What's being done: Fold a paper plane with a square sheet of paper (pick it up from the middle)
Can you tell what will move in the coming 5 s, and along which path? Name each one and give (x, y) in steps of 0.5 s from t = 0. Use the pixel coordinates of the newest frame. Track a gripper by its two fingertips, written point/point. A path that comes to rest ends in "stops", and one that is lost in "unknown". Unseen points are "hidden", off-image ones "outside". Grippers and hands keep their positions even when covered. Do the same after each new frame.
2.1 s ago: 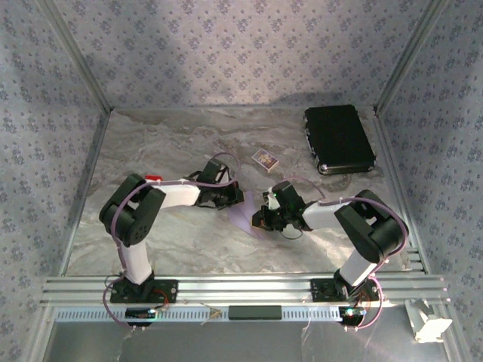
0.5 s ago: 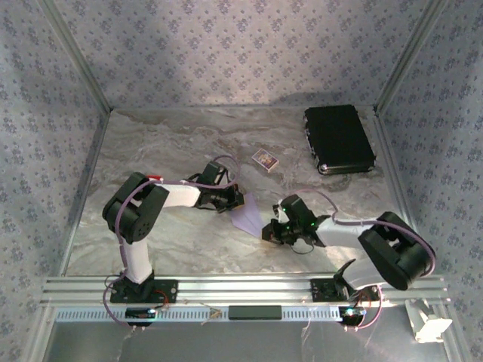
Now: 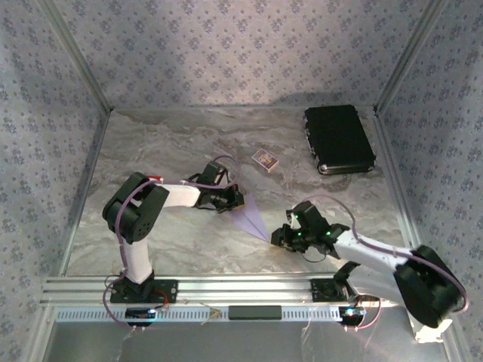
purple folded paper: (248, 216) (248, 216) (248, 216) (248, 216) (248, 216) (247, 216) (247, 215) (250, 209) (259, 193) (274, 181) (284, 182)
robot's left gripper: (243, 204)/(243, 204) (243, 204)/(243, 204) (243, 204)/(243, 204) (243, 204)/(243, 204) (243, 204)/(243, 204) (243, 204)/(243, 204) (243, 204)/(243, 204) (241, 202)/(244, 201) (228, 187)/(239, 181) (219, 186)/(231, 181) (214, 187)/(226, 182)
robot's right gripper: (271, 242)/(274, 243) (270, 233)/(276, 238) (265, 236)/(271, 240) (265, 236)/(271, 240) (265, 237)/(272, 242) (262, 235)/(268, 239) (260, 228)/(265, 231) (262, 227)/(263, 228) (272, 214)/(272, 214) (282, 204)/(282, 204) (290, 206)/(290, 206)

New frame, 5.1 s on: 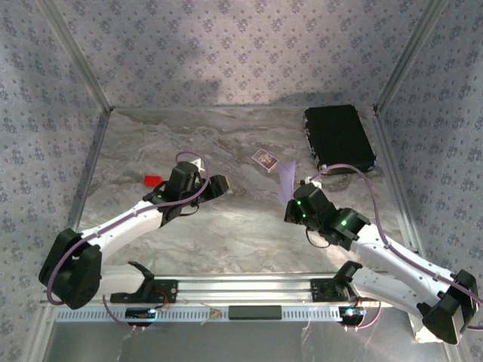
purple folded paper: (286, 183) (288, 181) (284, 172) (275, 185) (266, 199) (260, 207) stops
robot's left gripper: (214, 188)/(226, 183) (209, 185)/(222, 180) (186, 186)/(202, 178) (170, 191)/(187, 180) (168, 193)/(185, 182) (183, 195)/(196, 186) (201, 193)/(212, 187) (203, 193)/(214, 187) (203, 193)/(214, 187) stops
robot's right gripper: (290, 206)/(290, 206) (293, 206)/(293, 206) (294, 199)/(294, 199) (284, 209)/(284, 209) (261, 225)/(267, 219) (265, 210)/(276, 208) (272, 213)/(275, 214) (265, 219)/(267, 219) (262, 222)/(264, 223) (261, 208)/(264, 209) (261, 219)/(262, 219)

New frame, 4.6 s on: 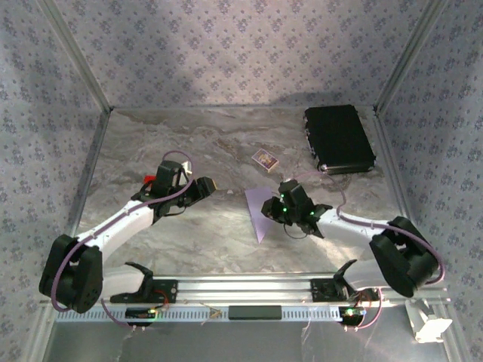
robot's left gripper: (203, 194)/(214, 187) (207, 196)/(217, 190) (209, 197)/(219, 190) (235, 193)/(239, 191) (253, 196)/(255, 195) (250, 203)/(251, 203) (248, 206)/(248, 206) stops
robot's right gripper: (263, 209)/(266, 210) (260, 218)/(262, 219) (251, 218)/(252, 219) (260, 204)/(261, 205) (270, 209)/(272, 210) (271, 211)/(274, 213) (267, 211)/(272, 215) (265, 199)/(270, 203) (261, 201)/(266, 205) stops

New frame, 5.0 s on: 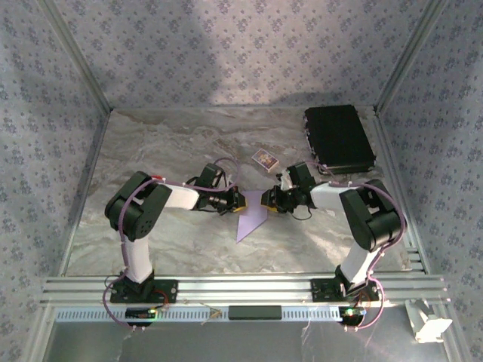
robot's left gripper: (246, 206)/(246, 206) (246, 206)/(246, 206) (245, 205)/(246, 205) (246, 205)/(246, 205) (242, 204)/(246, 201) (241, 211)/(252, 213) (227, 210)/(242, 215) (228, 214)/(242, 221) (239, 222)/(251, 232) (244, 220)/(255, 231) (243, 222)/(253, 233)

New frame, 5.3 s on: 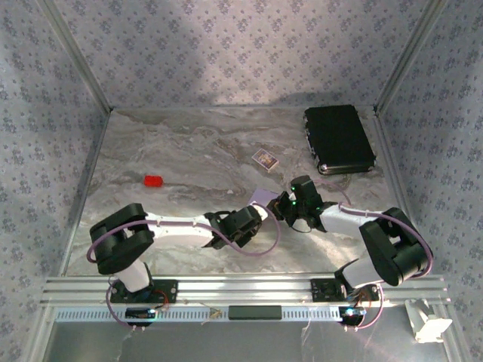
robot's left gripper: (243, 221)/(250, 229) (244, 222)/(248, 227) (246, 222)/(248, 225) (249, 226)/(249, 226) (257, 225)/(257, 225) (256, 227)/(256, 227) (256, 229)/(256, 229) (253, 227)/(253, 228) (251, 224)/(254, 228) stops
robot's right gripper: (267, 209)/(267, 209) (267, 208)/(267, 208) (267, 208)/(267, 208) (270, 204)/(273, 208) (283, 198)/(287, 205) (279, 200)/(287, 210) (275, 203)/(282, 212) (273, 209)/(275, 212) (272, 208)/(272, 208) stops

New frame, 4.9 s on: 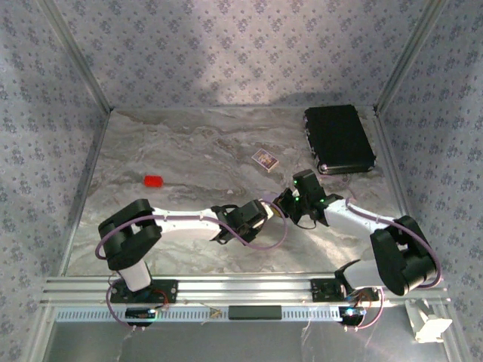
robot's left gripper: (250, 224)/(252, 227) (251, 223)/(253, 226) (251, 223)/(253, 226) (251, 224)/(253, 226) (253, 227)/(253, 227) (257, 232)/(257, 232) (265, 228)/(265, 228) (266, 228)/(266, 228) (263, 225)/(263, 225) (262, 219)/(262, 219) (263, 218)/(263, 218)
robot's right gripper: (271, 208)/(271, 208) (271, 208)/(271, 208) (271, 208)/(271, 208) (271, 208)/(271, 208) (271, 208)/(272, 209) (281, 200)/(285, 206) (281, 202)/(285, 206) (278, 205)/(281, 208) (273, 205)/(275, 207) (266, 205)/(268, 206) (265, 204)/(266, 205)

